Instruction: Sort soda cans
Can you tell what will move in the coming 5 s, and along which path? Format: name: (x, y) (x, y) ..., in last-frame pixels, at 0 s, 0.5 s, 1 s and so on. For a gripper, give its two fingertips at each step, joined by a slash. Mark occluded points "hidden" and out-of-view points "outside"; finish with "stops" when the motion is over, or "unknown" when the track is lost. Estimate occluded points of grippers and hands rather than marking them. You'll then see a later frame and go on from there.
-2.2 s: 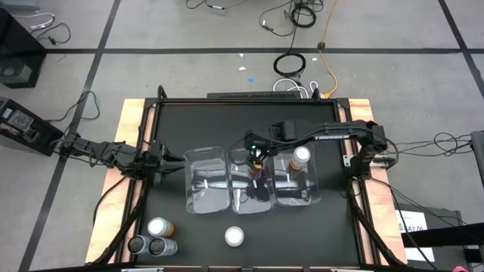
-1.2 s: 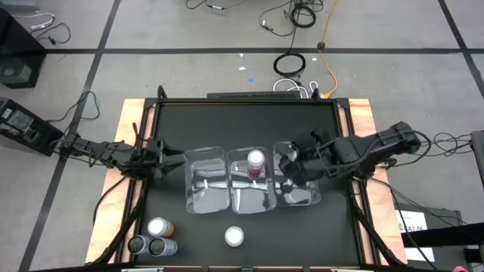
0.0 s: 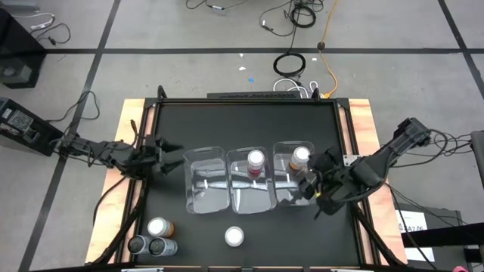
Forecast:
left gripper: (184, 147)/(185, 161) (201, 164)/(196, 186) (218, 181)/(207, 212) (231, 216)/(213, 238) (234, 213)/(214, 236) (241, 196)/(225, 218) (243, 194)/(225, 216) (243, 194)/(226, 216) (244, 196)/(228, 215) (243, 209)/(227, 227) (242, 221)/(226, 239)
right gripper: (315, 219)/(292, 201) (314, 201)/(302, 181) (314, 184)/(312, 162) (325, 181)/(318, 159) (315, 177)/(312, 155) (315, 169)/(313, 147) (311, 176)/(306, 153) (306, 176)/(304, 155) (306, 178)/(304, 156) (308, 180)/(304, 158) (309, 182)/(304, 161)

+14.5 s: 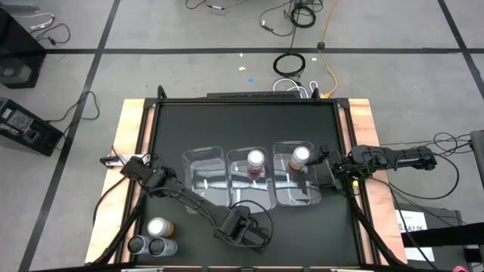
left gripper: (241, 230)/(230, 243) (241, 230)/(230, 243) (241, 230)/(231, 243) (242, 205)/(234, 219) (242, 181)/(238, 196) (241, 167)/(240, 182) (240, 167)/(239, 184) (240, 166)/(239, 183) (241, 163)/(240, 180) stops

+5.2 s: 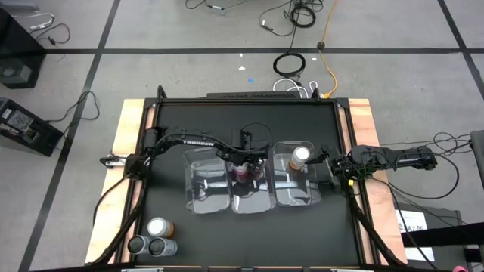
left gripper: (242, 159)/(241, 176) (242, 157)/(241, 179) (242, 156)/(241, 180) (244, 158)/(243, 182) (241, 167)/(236, 191) (238, 173)/(231, 197) (237, 174)/(230, 198) (243, 177)/(236, 200) (238, 190)/(227, 211) (220, 202)/(203, 221) (198, 209)/(177, 225)
right gripper: (309, 182)/(305, 162) (309, 182)/(305, 162) (309, 182)/(305, 162) (309, 182)/(305, 162) (309, 182)/(305, 162) (307, 179)/(305, 157) (305, 174)/(304, 151) stops

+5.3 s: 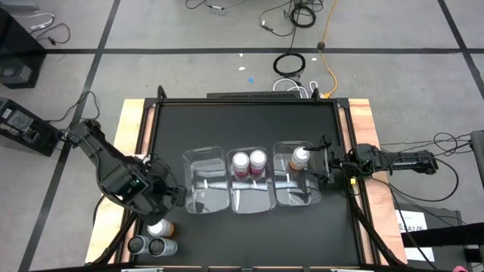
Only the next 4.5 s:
left gripper: (180, 209)/(160, 223) (180, 209)/(160, 223) (180, 210)/(160, 224) (180, 210)/(160, 224) (181, 210)/(161, 224) (182, 213)/(161, 228) (180, 217)/(159, 230) (173, 225)/(150, 232) stops

